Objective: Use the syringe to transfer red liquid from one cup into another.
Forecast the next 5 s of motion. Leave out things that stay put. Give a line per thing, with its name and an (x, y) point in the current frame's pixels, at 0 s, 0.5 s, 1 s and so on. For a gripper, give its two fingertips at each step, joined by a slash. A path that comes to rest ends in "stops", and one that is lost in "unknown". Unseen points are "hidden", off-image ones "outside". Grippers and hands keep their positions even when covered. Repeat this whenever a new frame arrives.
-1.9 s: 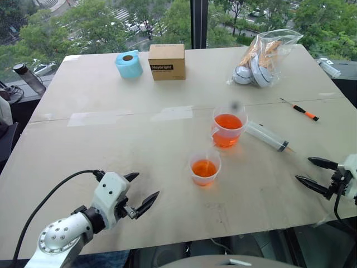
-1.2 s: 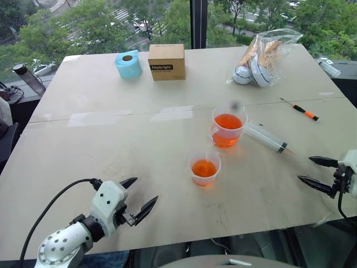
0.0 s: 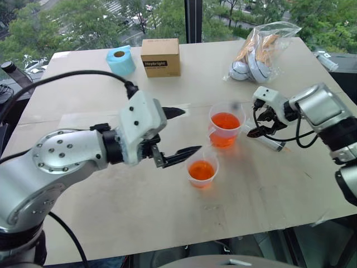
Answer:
large clear plastic syringe: (264, 137) (270, 120) (277, 103) (263, 89) (242, 86) (225, 89) (222, 91) (219, 94) (219, 94) (221, 94) (224, 93)
left gripper: (186, 112)/(202, 146) (185, 106)/(201, 142) (185, 101)/(199, 137) (193, 67)/(210, 102) (208, 43)/(226, 75) (221, 27)/(239, 59) (224, 39)/(238, 66) (226, 51)/(237, 72) (225, 59)/(234, 73) (226, 58)/(235, 69) (228, 56)/(237, 65)
right gripper: (247, 135)/(257, 119) (252, 116)/(264, 102) (257, 97)/(270, 85) (245, 76)/(260, 66) (228, 73)/(246, 62) (214, 75)/(234, 66) (211, 80)/(230, 71) (208, 85)/(226, 76) (207, 84)/(226, 75) (209, 83)/(228, 74) (211, 79)/(230, 71)

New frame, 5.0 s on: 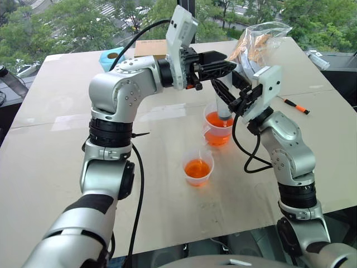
large clear plastic syringe: (224, 93) (222, 90) (221, 91) (219, 95) (213, 103) (215, 102) stops
left gripper: (228, 56)/(237, 65) (228, 51)/(237, 62) (227, 52)/(236, 63) (222, 50)/(233, 63) (211, 41)/(230, 56) (215, 57)/(227, 69) (216, 64)/(227, 76) (217, 68)/(223, 72) (217, 69)/(223, 74) (216, 70)/(224, 79) (215, 71)/(223, 79)
right gripper: (211, 79)/(230, 71) (210, 78)/(230, 68) (209, 78)/(229, 69) (206, 82)/(226, 73) (201, 90)/(220, 82) (202, 89)/(222, 82) stops

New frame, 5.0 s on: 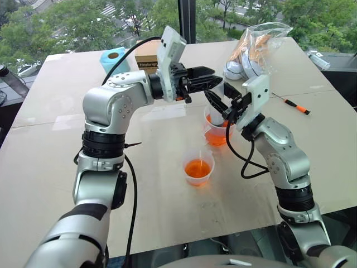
large clear plastic syringe: (216, 102) (220, 97) (221, 95) (222, 93) (221, 91) (220, 88) (224, 80) (228, 73) (211, 86) (199, 112) (197, 123)
left gripper: (215, 71)/(223, 79) (220, 64)/(228, 72) (221, 59)/(230, 66) (222, 53)/(231, 61) (216, 36)/(229, 44) (200, 0)/(222, 7) (184, 4)/(206, 17) (173, 8)/(193, 25) (183, 4)/(195, 26) (190, 2)/(199, 27) (196, 40)/(203, 55)
right gripper: (204, 90)/(223, 82) (208, 84)/(228, 76) (209, 82)/(229, 75) (209, 82)/(230, 75) (209, 80)/(230, 74) (209, 77)/(229, 71) (213, 69)/(235, 64) (217, 61)/(241, 57) (198, 79)/(226, 72) (187, 107)/(213, 96) (185, 119)/(210, 106)

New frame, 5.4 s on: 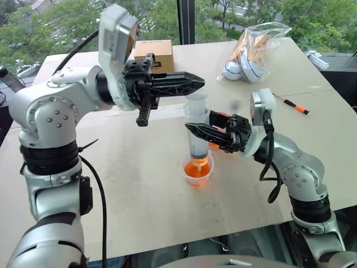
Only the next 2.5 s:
large clear plastic syringe: (197, 129) (197, 133) (211, 123) (232, 104) (257, 110) (272, 140)
left gripper: (201, 79)/(205, 83) (199, 89)/(203, 92) (187, 77)/(192, 82) (165, 52)/(172, 59) (146, 73)/(155, 82) (138, 129)/(149, 138)
right gripper: (185, 125)/(209, 111) (184, 122)/(208, 109) (198, 109)/(223, 97) (223, 88)/(249, 79) (245, 96)/(266, 88) (255, 128)/(268, 118)

